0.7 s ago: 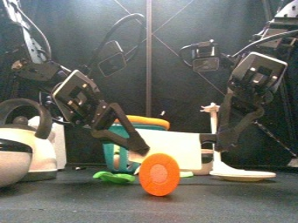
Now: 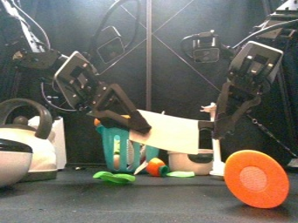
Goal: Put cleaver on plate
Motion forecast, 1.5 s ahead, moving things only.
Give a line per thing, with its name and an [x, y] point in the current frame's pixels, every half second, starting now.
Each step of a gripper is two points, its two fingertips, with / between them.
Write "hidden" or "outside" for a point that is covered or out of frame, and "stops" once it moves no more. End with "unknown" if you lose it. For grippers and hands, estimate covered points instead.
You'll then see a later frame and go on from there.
white toy cleaver with black handle: [169, 132] [187, 132] [220, 147] [237, 158]
left gripper: [150, 129]/[147, 131] [146, 95]/[145, 103] [134, 74]/[136, 85] [127, 69]/[130, 82]
right gripper: [217, 138]/[215, 135] [231, 135]/[229, 132] [265, 146]/[261, 142] [285, 157]/[281, 153]

